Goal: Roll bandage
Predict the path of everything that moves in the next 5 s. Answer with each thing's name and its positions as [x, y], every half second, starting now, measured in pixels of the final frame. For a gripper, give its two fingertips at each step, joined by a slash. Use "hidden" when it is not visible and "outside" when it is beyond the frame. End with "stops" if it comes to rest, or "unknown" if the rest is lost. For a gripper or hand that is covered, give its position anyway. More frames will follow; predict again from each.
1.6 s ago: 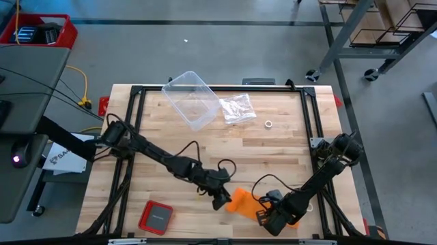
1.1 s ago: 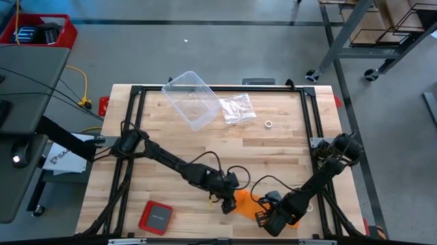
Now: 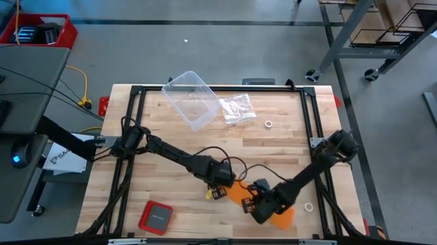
orange bandage: [258, 203] [237, 184] [220, 168] [218, 169] [217, 170] [217, 170] [218, 171] [218, 171] [224, 175] [250, 189] [252, 190]
robot's left gripper: [216, 177]/[216, 179] [203, 164]/[204, 164] [184, 157]/[186, 158] [185, 157]/[186, 158] [179, 161]/[180, 162] [176, 161]/[182, 162] [178, 159]/[185, 160] [172, 153]/[180, 155] [168, 149]/[176, 152] [170, 151]/[178, 153] [174, 151]/[181, 153]
robot's right gripper: [253, 202]/[253, 202] [246, 186]/[246, 186] [240, 180]/[240, 180] [238, 183]/[238, 183] [248, 187]/[248, 187] [248, 186]/[248, 186] [249, 187]/[249, 187] [251, 191]/[251, 191] [259, 196]/[259, 196] [263, 199]/[263, 199] [262, 199]/[262, 199]

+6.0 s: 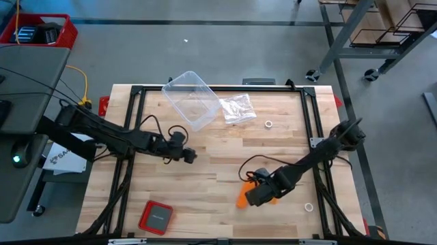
orange bandage: [257, 194] [257, 194] [256, 194] [248, 191] [238, 186] [238, 186] [238, 186] [238, 187] [239, 187] [241, 189] [243, 191]
robot's left gripper: [191, 155]/[197, 157] [202, 178]/[208, 180] [204, 184]/[209, 185] [214, 164]/[216, 165] [197, 152]/[199, 155] [208, 174]/[212, 176] [216, 190]/[216, 191] [219, 188]/[219, 188] [215, 189]/[215, 189] [200, 178]/[200, 178] [222, 188]/[222, 188]
robot's right gripper: [255, 197]/[264, 193] [245, 198]/[255, 197] [244, 197]/[253, 197] [212, 173]/[218, 174] [219, 182]/[226, 180] [241, 186]/[244, 187] [251, 187]/[251, 187] [245, 189]/[245, 189] [256, 194]/[256, 194] [263, 197]/[263, 197] [263, 197]/[263, 197]

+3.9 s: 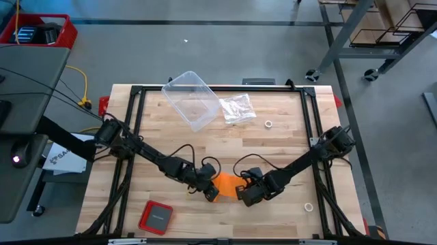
robot's left gripper: [216, 191]/[216, 191] [205, 180]/[205, 180] [218, 184]/[218, 184] [227, 191]/[227, 191] [229, 190]/[229, 190] [219, 182]/[219, 182] [202, 158]/[202, 158] [219, 172]/[219, 172] [225, 172]/[225, 172] [214, 157]/[214, 157] [214, 149]/[214, 149]
robot's right gripper: [251, 192]/[251, 192] [262, 197]/[262, 197] [263, 197]/[263, 197] [262, 198]/[262, 198] [261, 197]/[261, 197] [261, 197]/[261, 197] [262, 198]/[262, 198] [265, 202]/[265, 202] [264, 202]/[264, 202] [270, 209]/[270, 209] [275, 212]/[275, 212]

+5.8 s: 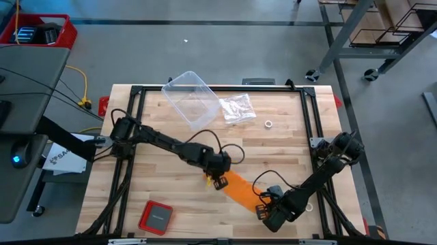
orange bandage: [243, 192] [240, 189] [241, 187] [239, 186] [237, 185] [235, 184] stops
robot's left gripper: [222, 175]/[222, 175] [213, 167]/[213, 167] [212, 159]/[212, 159] [203, 162]/[203, 162] [199, 165]/[199, 165] [204, 159]/[204, 159] [207, 145]/[207, 145] [206, 142]/[206, 142] [206, 151]/[206, 151] [205, 150]/[205, 150] [196, 160]/[196, 160]
robot's right gripper: [273, 212]/[273, 212] [274, 213]/[274, 213] [278, 218]/[278, 218] [272, 214]/[272, 214] [263, 202]/[263, 202] [265, 195]/[268, 194] [260, 212]/[260, 212] [254, 213]/[254, 213] [253, 212]/[253, 212] [253, 212]/[253, 212] [262, 205]/[262, 205]

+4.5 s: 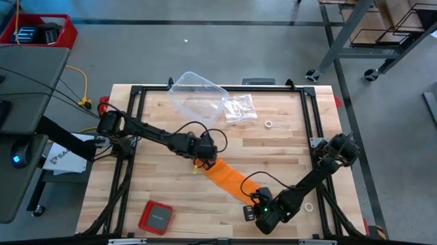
orange bandage: [233, 182] [232, 183] [225, 182] [224, 182] [222, 182] [222, 182] [224, 183] [225, 183] [225, 184] [227, 185] [230, 186]
robot's left gripper: [205, 150]/[205, 150] [196, 160]/[196, 160] [183, 171]/[183, 171] [178, 160]/[178, 160] [178, 156]/[178, 156] [190, 166]/[190, 166] [192, 159]/[192, 159] [192, 153]/[192, 153] [193, 153]/[193, 153] [192, 151]/[192, 151] [187, 152]/[187, 152]
robot's right gripper: [253, 212]/[253, 212] [262, 205]/[262, 205] [260, 195]/[260, 195] [261, 190]/[261, 190] [245, 194]/[245, 194] [245, 190]/[245, 190] [262, 200]/[262, 200] [271, 206]/[271, 206] [254, 195]/[254, 195] [266, 201]/[266, 201] [270, 201]/[270, 201]

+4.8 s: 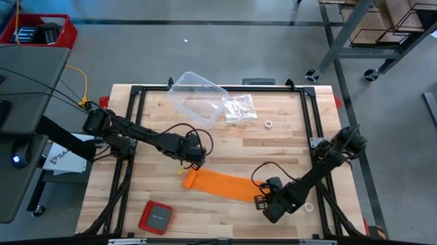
orange bandage: [230, 186] [230, 186] [231, 186] [235, 187] [239, 188] [239, 188] [242, 188] [249, 189] [252, 190] stops
robot's left gripper: [191, 152]/[191, 152] [182, 161]/[182, 161] [184, 178]/[184, 178] [195, 185]/[195, 185] [208, 180]/[208, 180] [189, 176]/[189, 176] [200, 186]/[200, 186] [225, 183]/[225, 183] [222, 180]/[222, 180] [224, 186]/[224, 186] [231, 186]/[231, 186]
robot's right gripper: [269, 201]/[269, 201] [270, 201]/[270, 201] [269, 201]/[269, 201] [269, 201]/[269, 201] [267, 200]/[267, 200] [273, 198]/[273, 198] [274, 200]/[274, 200] [273, 199]/[273, 199] [277, 208]/[277, 208] [275, 202]/[275, 202] [276, 202]/[276, 202]

